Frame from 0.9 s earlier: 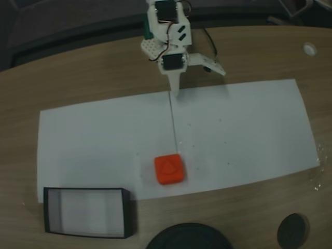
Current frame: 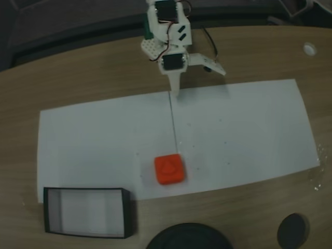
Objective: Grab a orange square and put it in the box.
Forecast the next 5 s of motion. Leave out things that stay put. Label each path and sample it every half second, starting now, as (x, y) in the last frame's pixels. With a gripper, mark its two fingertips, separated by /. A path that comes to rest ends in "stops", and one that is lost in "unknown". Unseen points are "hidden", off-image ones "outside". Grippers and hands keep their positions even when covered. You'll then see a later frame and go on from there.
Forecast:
orange cube: (169, 169) (169, 169) (169, 169) (169, 169) (169, 169) (168, 166) (124, 179) (90, 187) (84, 203) (88, 211) (72, 206)
gripper: (176, 96)/(176, 96) (194, 98)/(195, 93) (199, 108)/(203, 113) (186, 136)/(189, 164) (169, 154)/(168, 188) (169, 158)/(171, 174) (131, 174)/(129, 190) (74, 186)/(66, 200) (84, 198)/(78, 213) (83, 201)/(72, 225) (95, 182)/(93, 186)

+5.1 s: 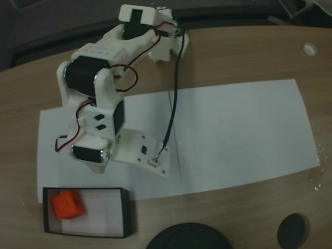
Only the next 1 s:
gripper: (106, 168)/(106, 169) (175, 111)/(175, 111) (184, 74)/(184, 74)

